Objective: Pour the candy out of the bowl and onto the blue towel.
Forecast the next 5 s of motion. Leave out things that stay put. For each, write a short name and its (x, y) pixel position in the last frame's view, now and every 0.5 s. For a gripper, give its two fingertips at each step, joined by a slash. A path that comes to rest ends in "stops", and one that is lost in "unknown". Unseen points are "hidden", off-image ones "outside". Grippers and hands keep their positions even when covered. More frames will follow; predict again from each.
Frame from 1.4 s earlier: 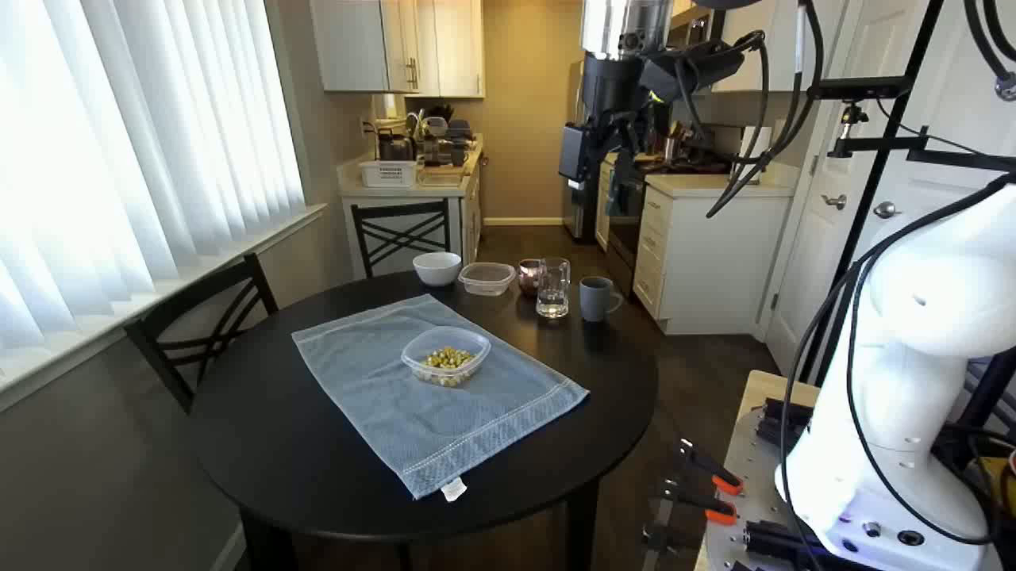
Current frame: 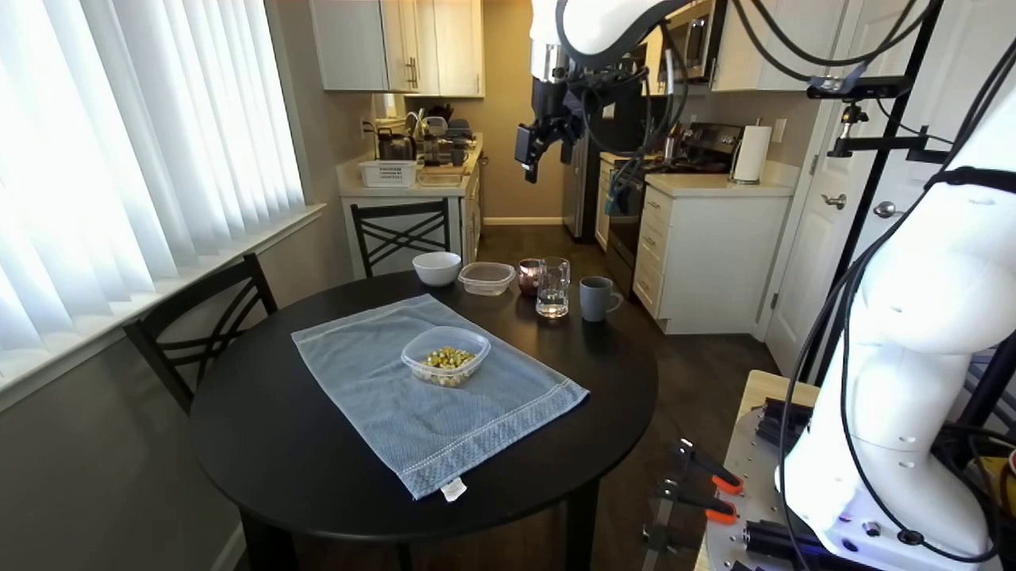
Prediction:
clear plastic bowl: (446, 355) (446, 355) (446, 355) (446, 355) (446, 355) (446, 355) (446, 355) (446, 355) (449, 349) (460, 336) (453, 337)
gripper: (564, 164)/(532, 181) (509, 201)/(483, 216) (500, 206)/(475, 221) (502, 207)/(477, 221) (518, 251)/(497, 264) (481, 276)/(464, 288) (492, 300)/(476, 311) (466, 314)/(451, 325) (482, 325)/(467, 335) (482, 332)/(474, 338) (473, 327)/(470, 329)

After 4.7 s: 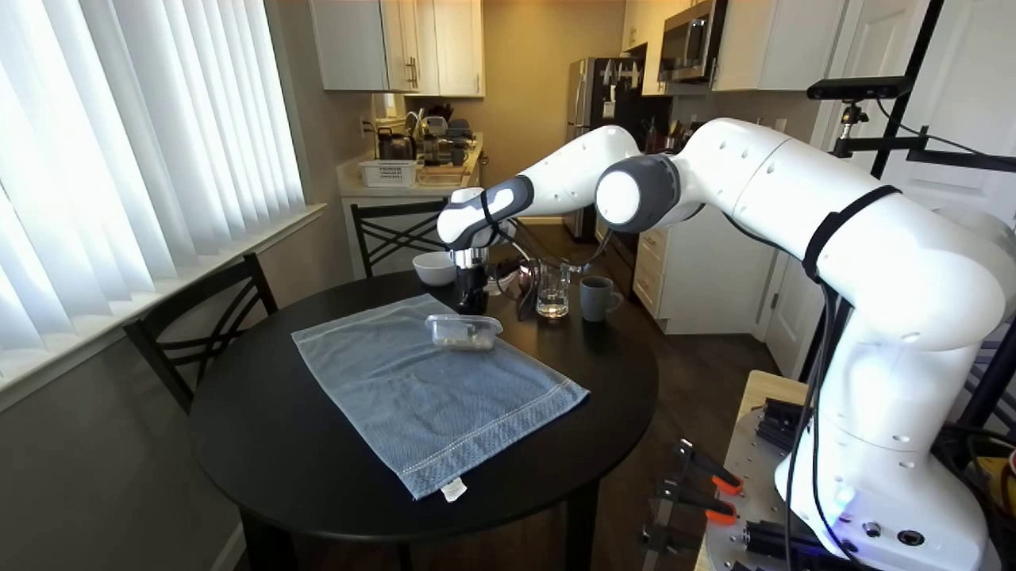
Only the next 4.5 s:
clear plastic bowl: (463, 332) (451, 336) (453, 323) (472, 297) (492, 276) (490, 269) (469, 273) (449, 278) hidden hidden
pile of gold candy: (460, 341) (453, 342) (454, 330) (472, 306) (492, 285) (491, 279) (471, 286) (453, 293) (456, 315) (459, 337)
gripper: (479, 331)/(474, 335) (470, 323)/(468, 324) (472, 299)/(471, 300) (485, 267)/(484, 268) (501, 240)/(500, 242) (503, 229)/(502, 231) (471, 235)/(471, 238) (450, 241)/(450, 244) (465, 264)/(465, 267) (453, 255)/(454, 257)

